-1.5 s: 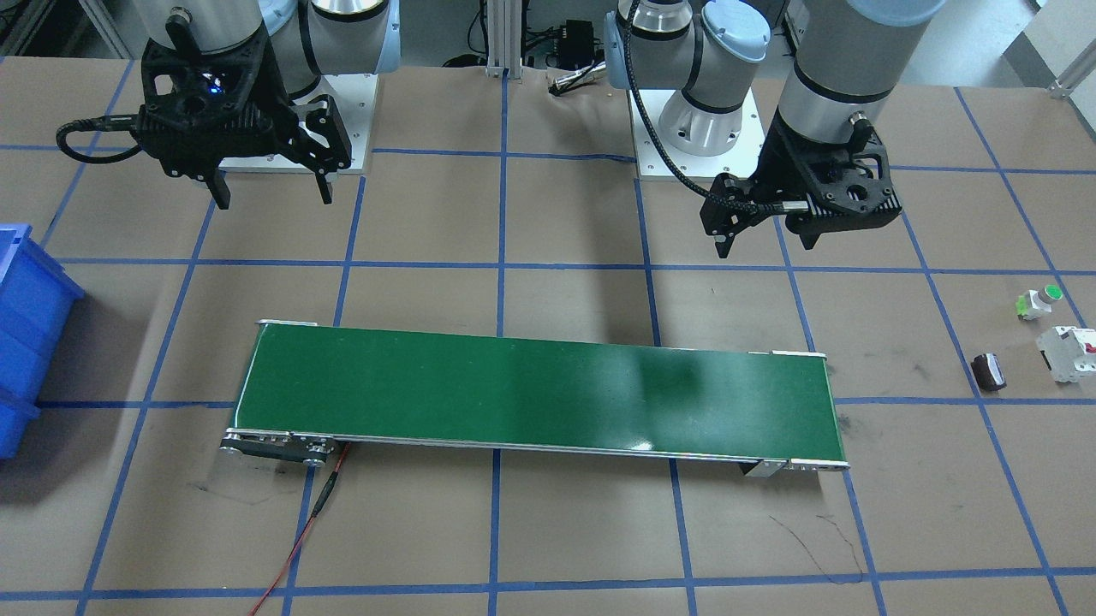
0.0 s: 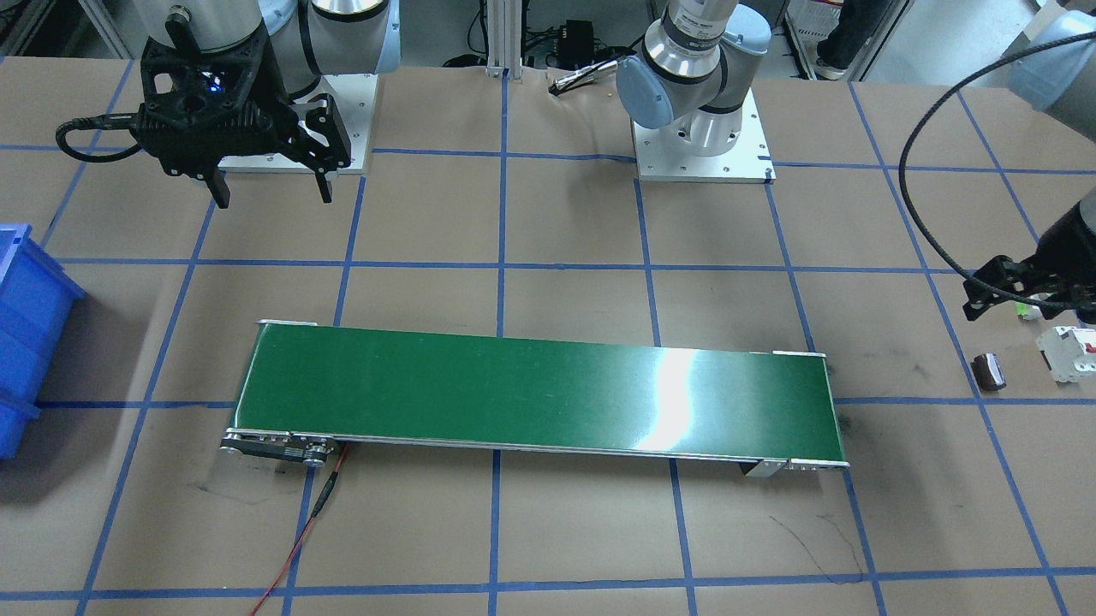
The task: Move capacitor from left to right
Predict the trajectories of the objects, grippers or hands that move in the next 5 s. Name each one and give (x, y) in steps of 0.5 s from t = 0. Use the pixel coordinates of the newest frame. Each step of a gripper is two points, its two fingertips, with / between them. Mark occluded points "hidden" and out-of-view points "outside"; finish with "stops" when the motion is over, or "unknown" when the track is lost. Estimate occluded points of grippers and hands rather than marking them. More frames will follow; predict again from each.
dark cylindrical capacitor: (988, 371) (988, 371) (988, 371) (990, 370) (997, 367) (1006, 369) (981, 383) (888, 414) (844, 428) (831, 431) (820, 435)
robot's left gripper: (1037, 313)/(966, 315) (1072, 357)/(1007, 358) (1035, 370)/(978, 370) (1022, 367)/(969, 369) (997, 366)/(978, 368) (1019, 348)/(998, 349) (979, 377)/(953, 376) (865, 407)/(839, 405) (840, 419)/(815, 416) (831, 419)/(807, 416) (822, 421)/(799, 419)

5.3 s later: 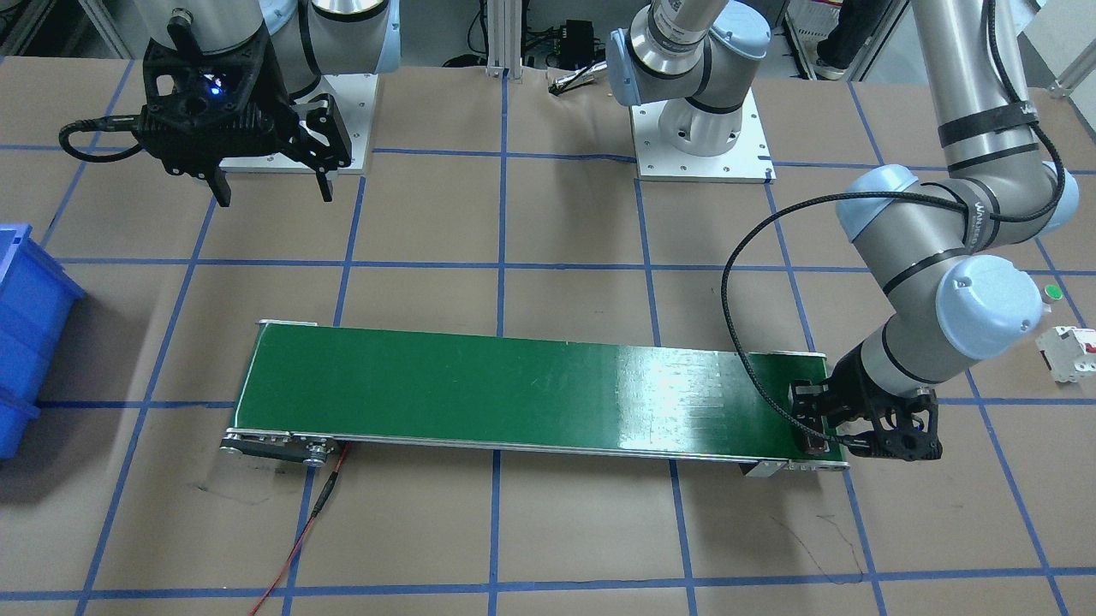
dark cylindrical capacitor: (813, 438) (759, 431) (723, 427) (704, 426) (675, 425) (638, 424) (609, 421) (579, 420) (547, 418) (513, 416) (482, 414)
robot's left gripper: (823, 420)/(798, 419) (838, 407)/(771, 401) (864, 319)/(787, 313) (940, 269)/(852, 272) (956, 267)/(865, 273) (966, 257)/(874, 264) (1000, 247)/(908, 255) (1037, 251)/(951, 257) (1028, 251)/(944, 254) (969, 265)/(882, 258) (969, 264)/(876, 259)
robot's right gripper: (325, 197)/(232, 201) (325, 197)/(232, 201) (333, 223)/(242, 229) (354, 334)/(274, 341) (349, 367)/(279, 374) (351, 374)/(284, 382) (349, 377)/(282, 385) (347, 381)/(279, 389) (347, 382)/(279, 390) (351, 390)/(282, 399) (354, 392)/(286, 402)

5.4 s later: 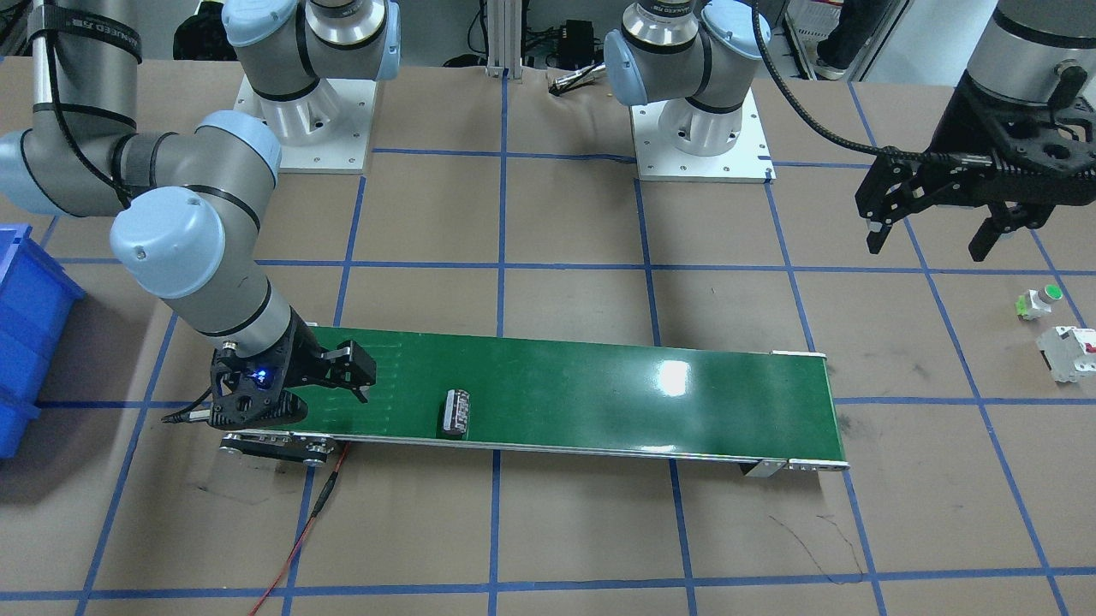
dark cylindrical capacitor: (455, 412) (420, 412) (385, 411) (340, 411) (274, 412) (230, 412) hidden hidden hidden hidden hidden
robot's left gripper: (968, 257)/(874, 251) (971, 267)/(875, 255) (946, 275)/(852, 258) (945, 274)/(851, 257) (944, 275)/(851, 259) (908, 285)/(818, 265) (897, 285)/(807, 264) (887, 286)/(797, 265) (865, 295)/(777, 274) (832, 285)/(746, 273) (810, 275)/(730, 273)
robot's right gripper: (362, 395)/(294, 404) (370, 399)/(302, 407) (384, 400)/(315, 407) (375, 407)/(322, 412) (346, 404)/(320, 407) (191, 401)/(161, 403) outside outside outside outside (109, 248)/(10, 265)

